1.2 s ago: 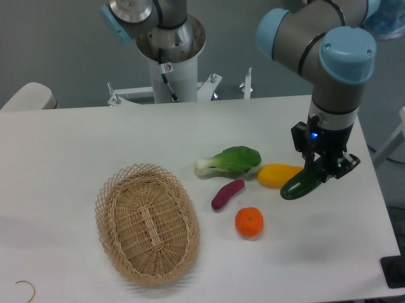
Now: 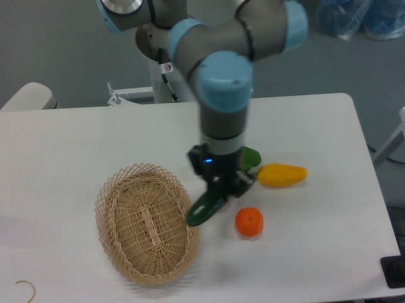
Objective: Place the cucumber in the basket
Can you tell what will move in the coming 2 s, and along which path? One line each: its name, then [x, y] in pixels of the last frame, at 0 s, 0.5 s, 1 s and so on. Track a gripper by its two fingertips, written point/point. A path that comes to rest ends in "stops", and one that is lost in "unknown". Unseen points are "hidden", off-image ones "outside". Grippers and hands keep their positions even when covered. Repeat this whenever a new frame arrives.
dark green cucumber: [208, 206] [157, 220] [146, 232] [142, 235] [140, 235]
gripper: [230, 198]/[215, 190] [168, 207]/[153, 203] [160, 219]/[145, 216] [160, 223]/[139, 218] [172, 232]/[135, 224]

